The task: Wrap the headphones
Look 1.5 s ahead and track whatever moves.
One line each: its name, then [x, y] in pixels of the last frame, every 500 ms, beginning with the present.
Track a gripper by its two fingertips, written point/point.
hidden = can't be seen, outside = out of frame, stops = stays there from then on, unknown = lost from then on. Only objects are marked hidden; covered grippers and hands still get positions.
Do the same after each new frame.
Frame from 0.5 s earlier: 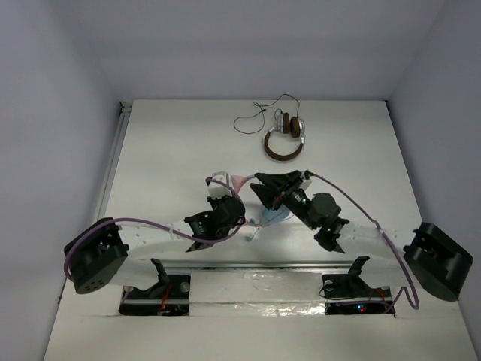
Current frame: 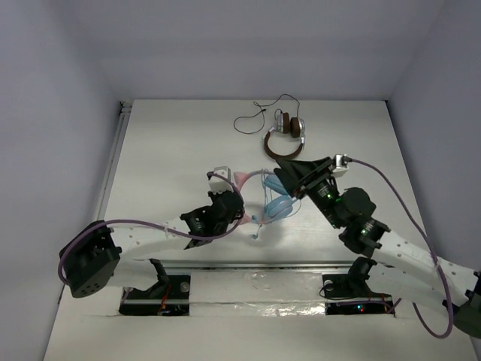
robot's left gripper: [234, 195]/[238, 194] [232, 195]/[236, 195] [227, 182]/[244, 183] [194, 156]/[221, 154]
robot's right gripper: [278, 159]/[275, 167] [323, 164]/[323, 164] [326, 171]/[328, 172] [369, 157]/[369, 157]

